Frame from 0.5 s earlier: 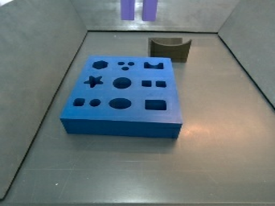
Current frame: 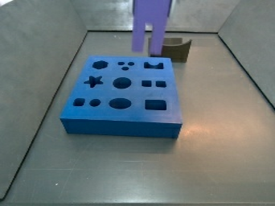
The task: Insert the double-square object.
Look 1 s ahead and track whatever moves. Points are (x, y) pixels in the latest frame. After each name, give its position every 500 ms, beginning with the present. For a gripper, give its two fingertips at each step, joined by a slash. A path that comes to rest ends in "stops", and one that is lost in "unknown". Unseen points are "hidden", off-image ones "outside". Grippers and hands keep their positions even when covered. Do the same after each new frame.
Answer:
purple double-square block: (150, 22) (153, 49) (158, 61)
robot gripper: (133, 14)/(169, 17) (136, 47)/(169, 52) (143, 58)/(174, 63)

